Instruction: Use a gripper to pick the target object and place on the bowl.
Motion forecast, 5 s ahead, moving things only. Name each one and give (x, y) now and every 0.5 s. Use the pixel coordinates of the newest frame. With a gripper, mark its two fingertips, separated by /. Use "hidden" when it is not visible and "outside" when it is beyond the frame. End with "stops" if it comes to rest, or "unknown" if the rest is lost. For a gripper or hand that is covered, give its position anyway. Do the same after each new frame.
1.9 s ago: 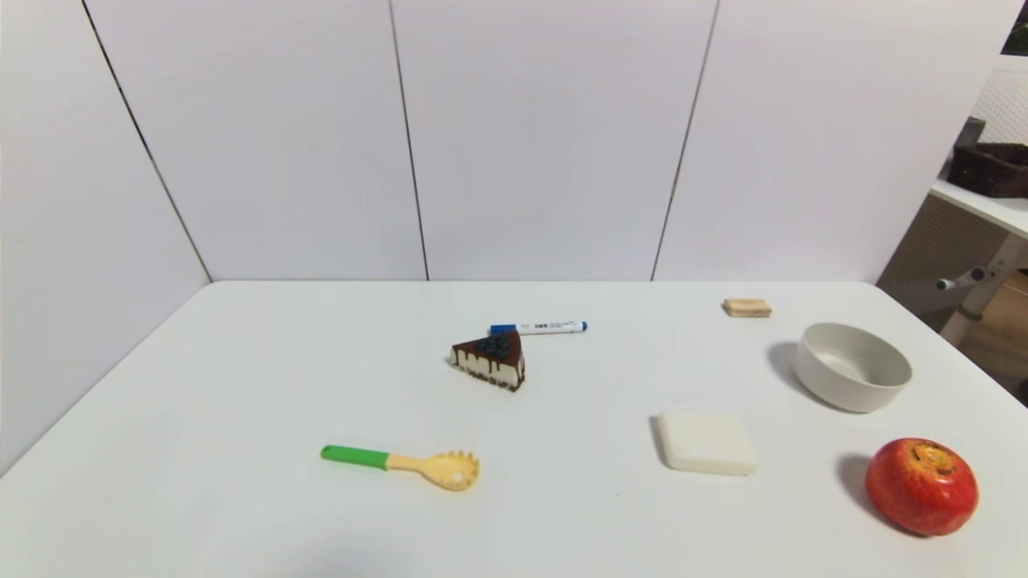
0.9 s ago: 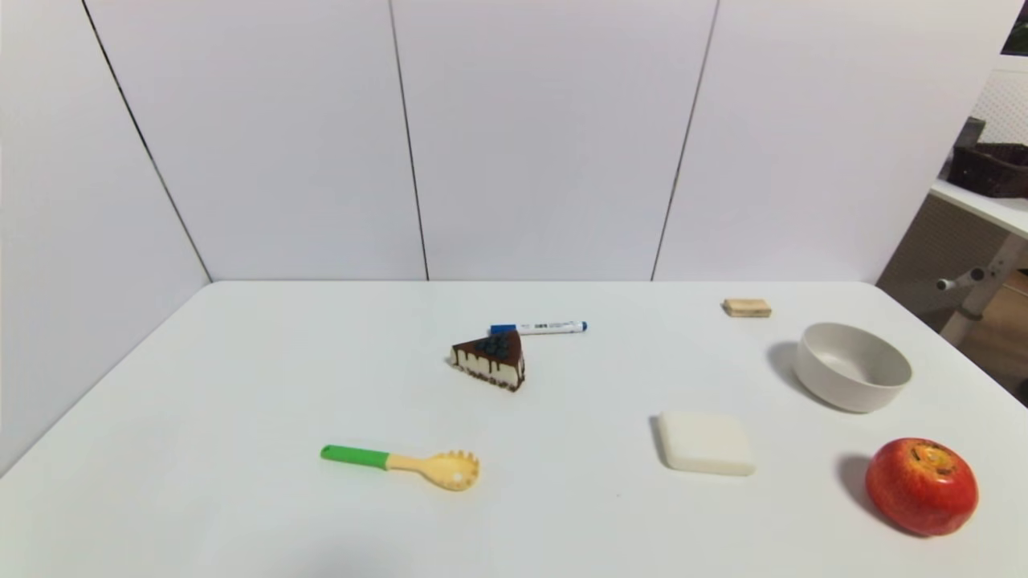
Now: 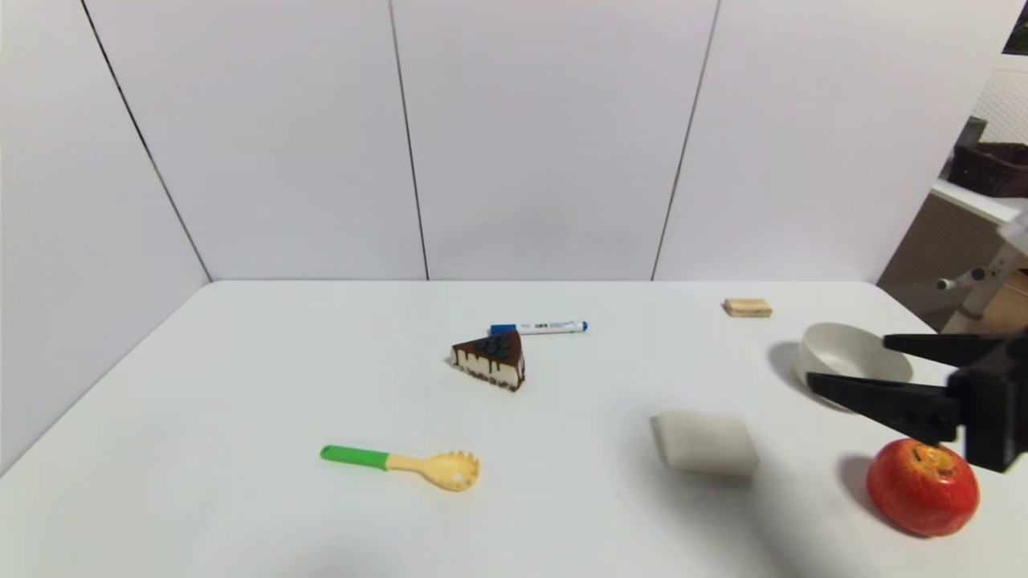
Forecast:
robot's right gripper: (829, 380)/(902, 344) (643, 378)/(704, 339) (531, 422)/(589, 369) (465, 452)/(525, 390) (423, 460)/(482, 389) (394, 464)/(450, 392) (375, 498)/(422, 417) (366, 486)/(409, 408) (374, 491)/(414, 412) (399, 500)/(432, 421) (398, 498)/(431, 419)

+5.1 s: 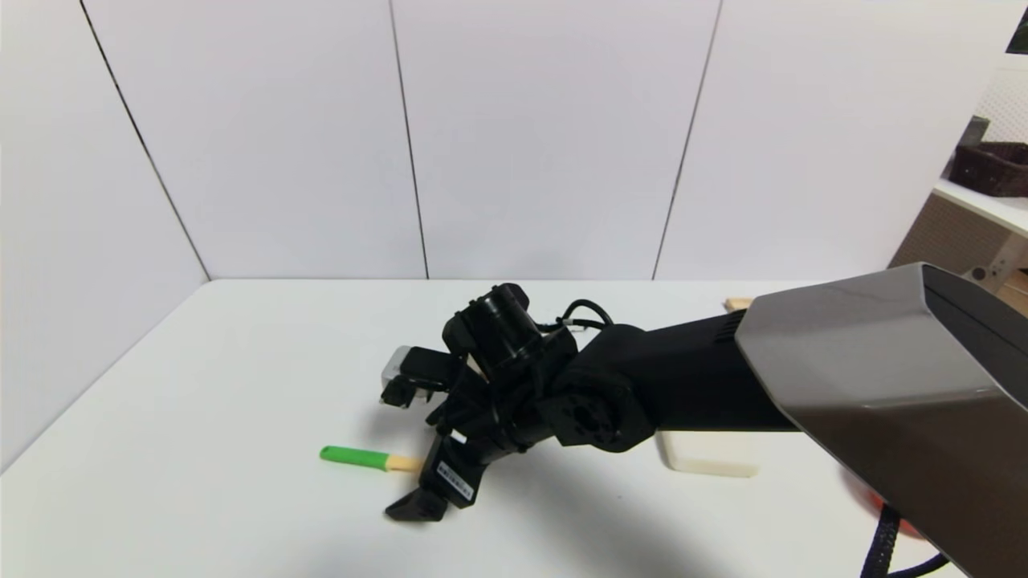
yellow pasta spoon with green handle: (406, 466) (406, 466) (406, 466) (406, 466) (406, 466) (406, 466) (406, 466) (406, 466) (406, 466) (411, 454) (455, 403)
robot's right gripper: (397, 497)/(431, 418) (413, 512)/(437, 426) (406, 499)/(432, 414) (402, 498)/(432, 416) (405, 507)/(435, 425) (397, 507)/(428, 425) (392, 506)/(423, 424) (399, 496)/(421, 435) (411, 469)/(414, 461) (412, 465)/(414, 461) (440, 404)/(442, 400)

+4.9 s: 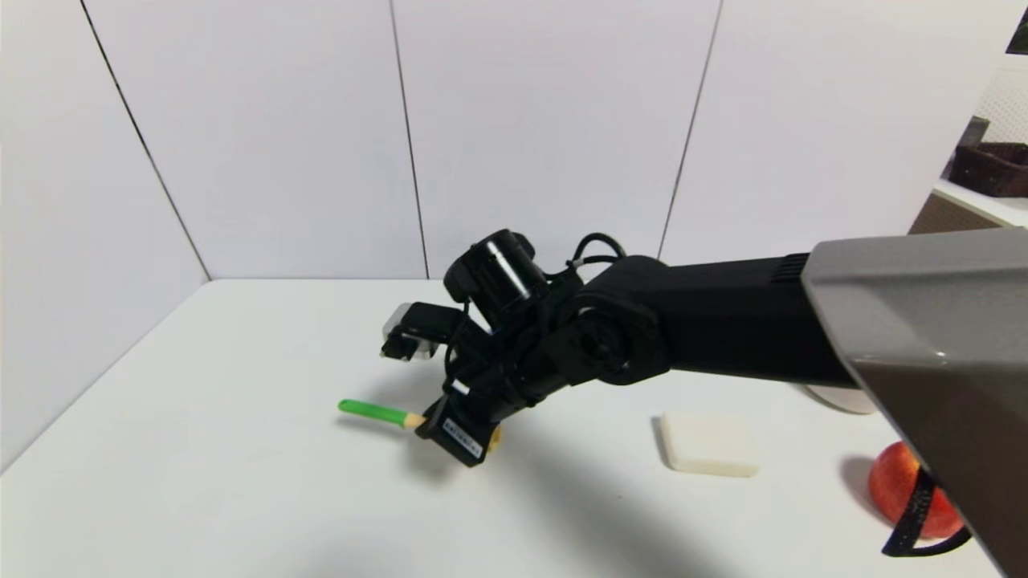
yellow pasta spoon with green handle: (426, 425) (537, 340) (680, 279) (828, 264) (856, 272) (855, 284) (849, 297) (834, 309) (828, 328) (829, 340) (829, 342)
robot's right gripper: (422, 426)/(424, 422) (512, 343)/(514, 340) (658, 275)/(660, 273) (825, 254)/(828, 253) (893, 287)/(895, 287) (870, 283)/(872, 282) (841, 294)/(843, 293) (827, 309)/(829, 308) (825, 314)/(829, 311) (816, 321)/(836, 307) (853, 301)/(881, 282)

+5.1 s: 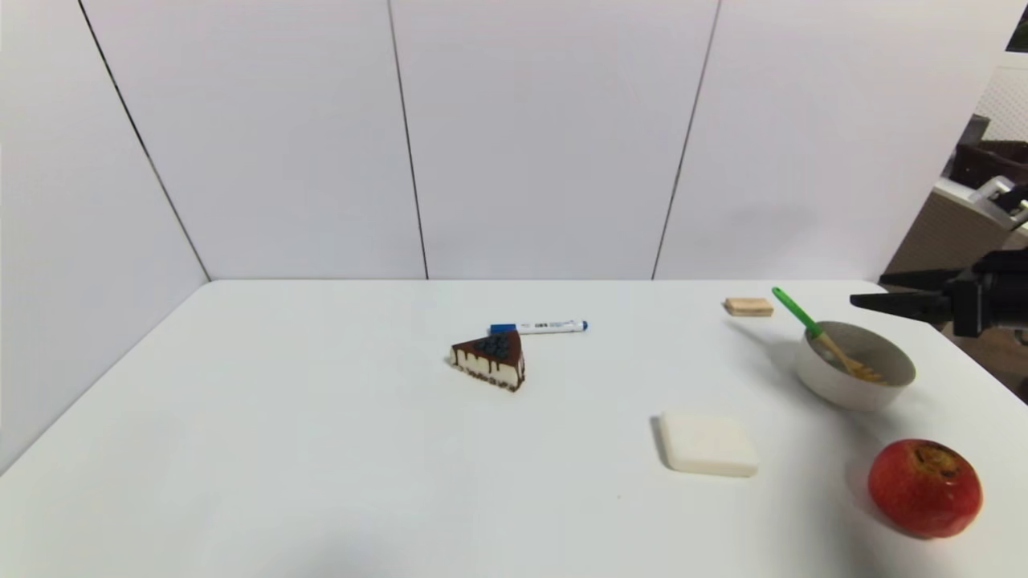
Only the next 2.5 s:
robot's right gripper: (867, 297)/(896, 276) (998, 339)/outside outside outside outside outside

